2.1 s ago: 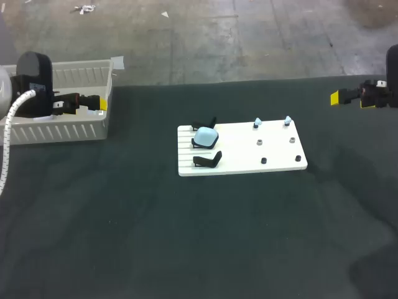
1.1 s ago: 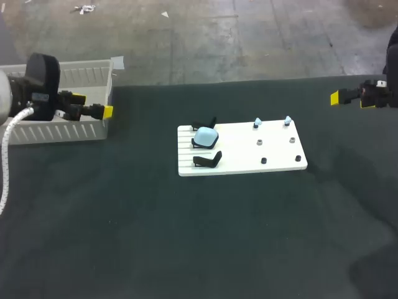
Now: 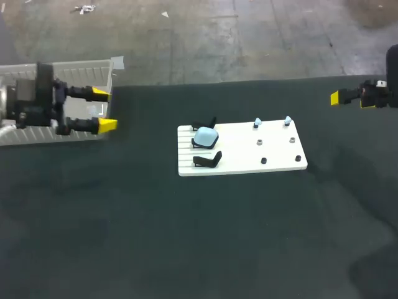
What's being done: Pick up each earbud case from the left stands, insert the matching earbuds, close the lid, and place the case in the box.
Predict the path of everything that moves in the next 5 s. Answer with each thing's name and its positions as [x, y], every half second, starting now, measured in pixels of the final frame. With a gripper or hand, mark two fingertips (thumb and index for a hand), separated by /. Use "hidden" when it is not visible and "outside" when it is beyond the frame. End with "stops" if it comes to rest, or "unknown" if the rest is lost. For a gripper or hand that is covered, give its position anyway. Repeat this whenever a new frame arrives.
robot's left gripper: [110, 99]/[116, 123] [148, 115]/[154, 141] [178, 122]/[181, 148] [185, 123]/[188, 147] [191, 124]/[194, 149] [198, 128]/[199, 149] [203, 133]/[203, 146] [206, 136]/[207, 146] stops

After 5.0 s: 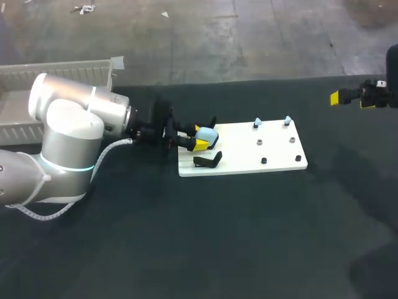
light blue earbud case: [206, 136] [206, 136] [207, 122] [212, 110] [235, 105] [248, 104] [252, 113] [249, 117] [245, 117] [243, 117] [237, 106]
robot's left gripper: [207, 136]/[208, 145] [207, 138]/[208, 144] [205, 129]/[206, 135] [213, 111]/[213, 117] [238, 105]/[239, 112] [251, 105]/[251, 112] [255, 116]/[256, 123] [252, 120]/[252, 127] [246, 120]/[247, 127] [245, 120]/[246, 127] [244, 111]/[245, 118]
robot's right gripper: [333, 102]/[362, 104] [333, 102]/[362, 104] [333, 102]/[362, 104] [318, 105]/[345, 105] [276, 113]/[302, 109] [259, 110]/[285, 107] [259, 104]/[284, 101] [269, 102]/[293, 98] [281, 99]/[307, 96] [288, 101]/[314, 98] [291, 101]/[318, 97]

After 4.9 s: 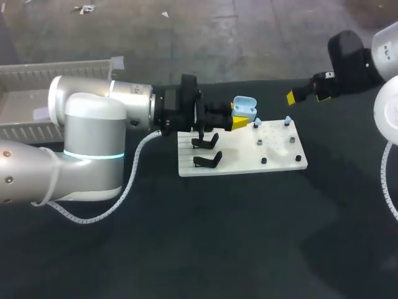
light blue earbud case: [244, 110] [215, 92] [216, 85] [216, 85] [216, 85] [216, 84] [215, 83] [213, 80] [212, 75] stops
robot's left gripper: [246, 114]/[247, 121] [218, 93]/[219, 99] [220, 88]/[220, 93] [220, 88]/[220, 93] [220, 88]/[220, 93] [220, 88]/[220, 93] [219, 87]/[219, 92] [216, 83]/[215, 89] [217, 77]/[217, 84] stops

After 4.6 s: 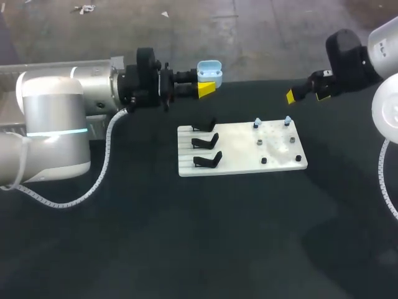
robot's right gripper: [291, 100]/[318, 97] [294, 105]/[322, 100] [288, 115]/[316, 106] [286, 114]/[315, 105] [285, 116]/[314, 107] [287, 123]/[316, 111] [279, 126]/[310, 111] [279, 127]/[306, 113] [281, 125]/[300, 115] [283, 126]/[297, 118] [284, 127]/[297, 120]

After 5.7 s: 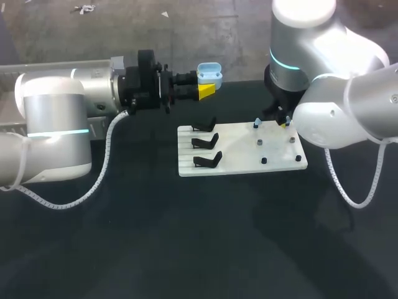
light blue earbud: [288, 120] [289, 120] [289, 106] [282, 91] [279, 89] [276, 87] [272, 87] [266, 86] [246, 68] [228, 63] [218, 65]
human hand on the left: outside outside outside outside outside outside outside outside [146, 37]/[143, 44] [166, 35]/[163, 44] [169, 34]/[166, 43]
robot's right gripper: [285, 125]/[294, 120] [287, 123]/[292, 121] [287, 109]/[293, 107] [279, 94]/[285, 92] [280, 94]/[286, 91] [273, 90]/[280, 90] [270, 90]/[277, 92] [264, 88]/[271, 90] [243, 66]/[251, 68] [225, 64]/[232, 66] [216, 68]/[224, 69]

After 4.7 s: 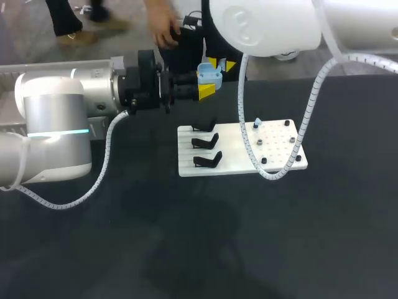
light blue earbud: [222, 64] [215, 66] [215, 67] [215, 68] [215, 69] [215, 69] [215, 69] [214, 71] [214, 73] stops
human hand on the left: [179, 34]/[177, 44] [162, 34]/[159, 43] [166, 33]/[163, 42] [170, 32]/[167, 42] [174, 32]/[172, 41] stops
robot's right gripper: [220, 67]/[228, 68] [214, 68]/[221, 69] [212, 70]/[220, 71] [213, 71]/[221, 72] [214, 71]/[221, 72] [213, 74]/[221, 75] [213, 75]/[220, 75] [212, 74]/[220, 75] [206, 69]/[223, 71] [222, 77]/[265, 84] [246, 91]/[290, 97]

